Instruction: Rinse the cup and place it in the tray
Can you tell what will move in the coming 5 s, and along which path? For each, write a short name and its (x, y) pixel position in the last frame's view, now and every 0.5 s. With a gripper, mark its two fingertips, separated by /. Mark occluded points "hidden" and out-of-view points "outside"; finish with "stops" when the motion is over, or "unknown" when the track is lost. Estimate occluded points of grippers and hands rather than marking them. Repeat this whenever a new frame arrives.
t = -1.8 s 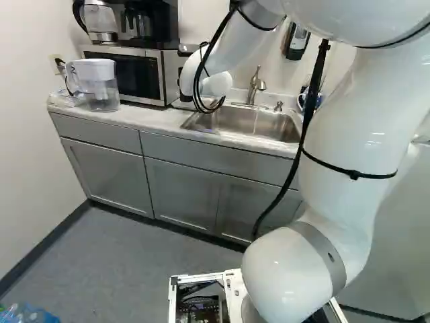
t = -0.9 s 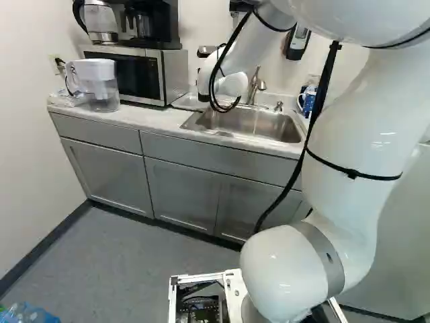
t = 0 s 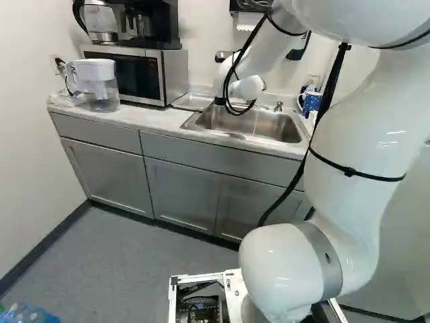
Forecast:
dark blue cup: (221, 92) (230, 98) (239, 105) (249, 108) (255, 113) stops
robot gripper: (214, 86)/(229, 87) (224, 93)/(239, 94) (233, 99)/(247, 101) (243, 102)/(257, 104) (248, 107)/(263, 109) stops

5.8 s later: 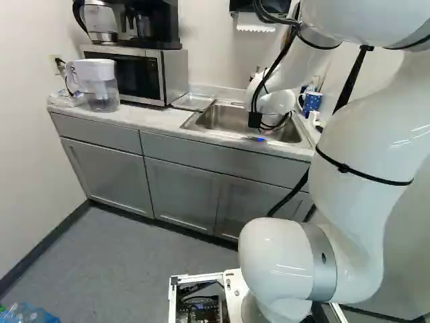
dark blue cup: (255, 114) (255, 114) (255, 114) (255, 114) (255, 114) (255, 114) (255, 114) (252, 112) (246, 107) (237, 100) (234, 92)
robot gripper: (249, 108)/(263, 110) (249, 108)/(263, 110) (249, 108)/(263, 110) (249, 108)/(263, 110) (249, 108)/(263, 110) (249, 108)/(263, 110) (249, 108)/(263, 110) (245, 106)/(260, 108) (239, 100)/(254, 102) (230, 93)/(245, 95) (228, 85)/(243, 87)

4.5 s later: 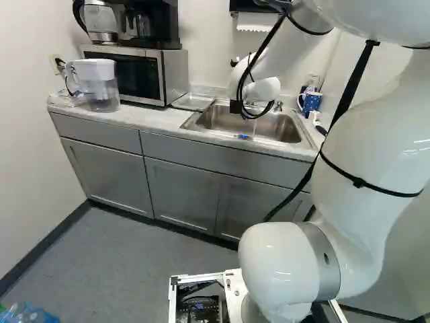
dark blue cup: (237, 100) (234, 92) (235, 86) (236, 84) (236, 83) (236, 82) (236, 81) (235, 80) (233, 79) stops
robot gripper: (230, 93)/(245, 95) (228, 85)/(243, 87) (228, 80)/(243, 82) (229, 77)/(244, 79) (230, 74)/(245, 77) (231, 73)/(245, 78) (233, 72)/(245, 80) (234, 71)/(244, 81) (235, 70)/(242, 82) (236, 69)/(240, 83) (237, 69)/(238, 84)

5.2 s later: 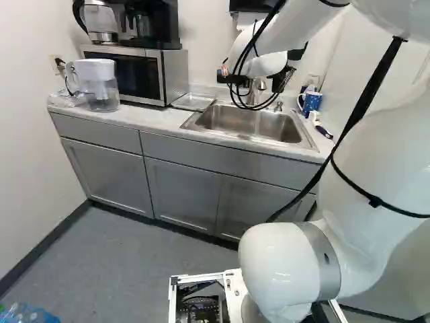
robot gripper: (238, 69)/(237, 84) (239, 71)/(236, 85) (240, 71)/(235, 85) (240, 71)/(236, 85) (238, 70)/(237, 84) (236, 69)/(239, 83) (235, 69)/(241, 82) (233, 70)/(243, 81) (232, 72)/(244, 79) stops

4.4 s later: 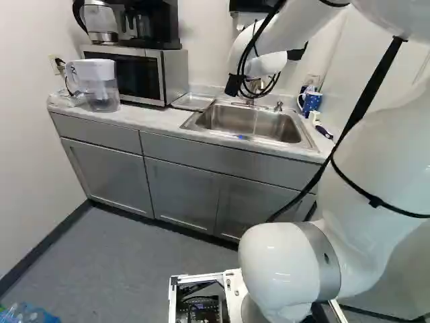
dark blue cup: (235, 81) (236, 82) (232, 81) (222, 80) (212, 79) (205, 82) (201, 87) (200, 91) stops
robot gripper: (230, 73)/(245, 78) (229, 74)/(245, 77) (225, 73)/(240, 76) (215, 72)/(230, 74) (206, 71)/(221, 73) (198, 75)/(212, 76) (194, 80)/(208, 82) (192, 84)/(209, 86) (189, 85)/(212, 87) (189, 81)/(212, 83) (189, 75)/(212, 77)

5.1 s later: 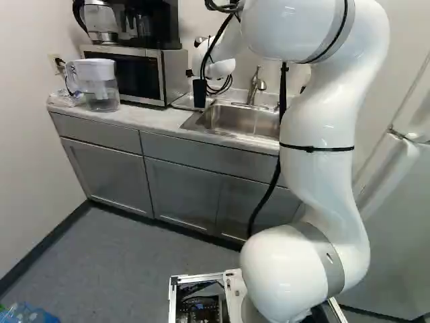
robot gripper: (189, 73)/(212, 75) (195, 66)/(218, 68) (204, 60)/(228, 62) (214, 55)/(237, 57) (224, 52)/(247, 54) (231, 52)/(254, 54) (235, 52)/(258, 54) (235, 53)/(257, 55) (234, 55)/(256, 57) (234, 57)/(255, 59) (233, 59)/(255, 61)

